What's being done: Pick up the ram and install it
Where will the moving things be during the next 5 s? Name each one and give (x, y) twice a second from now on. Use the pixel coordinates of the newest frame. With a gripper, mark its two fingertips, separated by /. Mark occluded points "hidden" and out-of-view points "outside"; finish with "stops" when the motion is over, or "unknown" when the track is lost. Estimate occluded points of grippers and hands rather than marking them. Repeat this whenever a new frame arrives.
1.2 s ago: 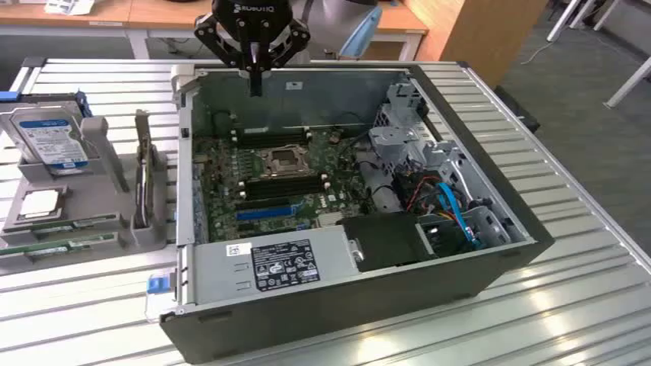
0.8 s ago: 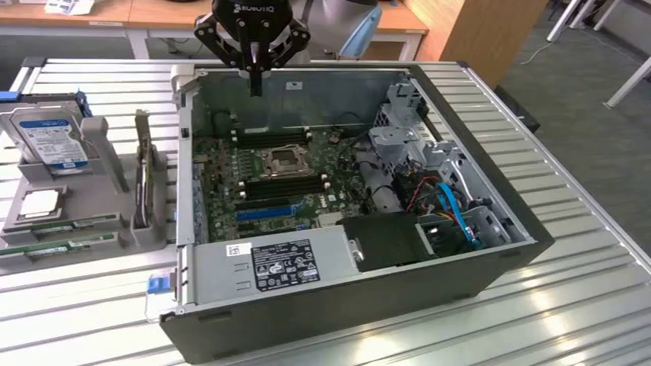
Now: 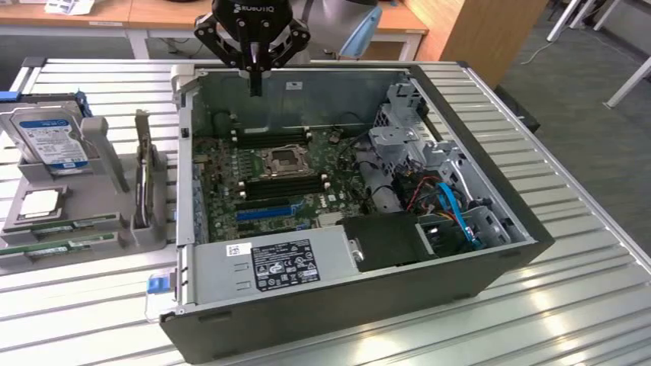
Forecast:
gripper: (255, 92)/(255, 92) (251, 92)/(251, 92) (244, 92)/(244, 92) (235, 93)/(235, 93) (224, 93)/(224, 93) (214, 94)/(213, 94) (203, 94)/(203, 94) (194, 94)/(193, 94) (183, 95)/(183, 95) (173, 95)/(173, 95) (162, 96)/(162, 96)

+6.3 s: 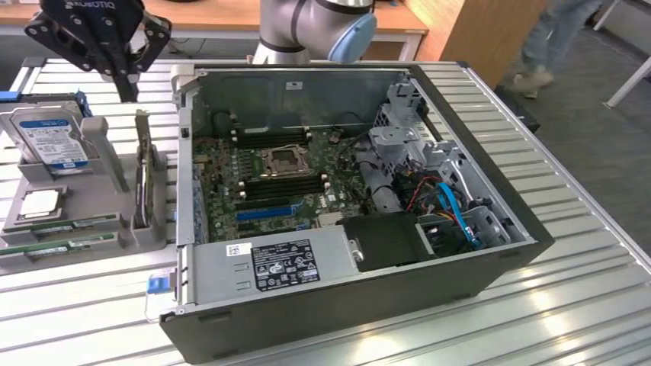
gripper: (131, 98)/(131, 98) (118, 98)/(118, 98) (106, 99)/(106, 99) (95, 100)/(95, 100) (84, 100)/(84, 100) (75, 101)/(75, 101) (66, 101)/(66, 101) (56, 102)/(56, 102) (46, 102)/(45, 102) (35, 103)/(35, 103) (27, 103)/(27, 103)

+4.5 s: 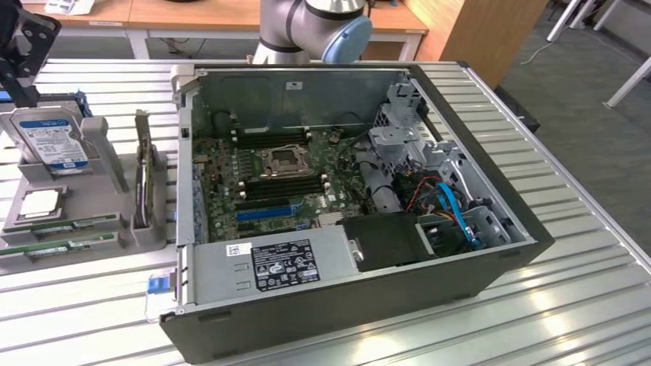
gripper: (35, 103)/(35, 103) (27, 103)/(27, 103) (26, 103)/(25, 103) stops

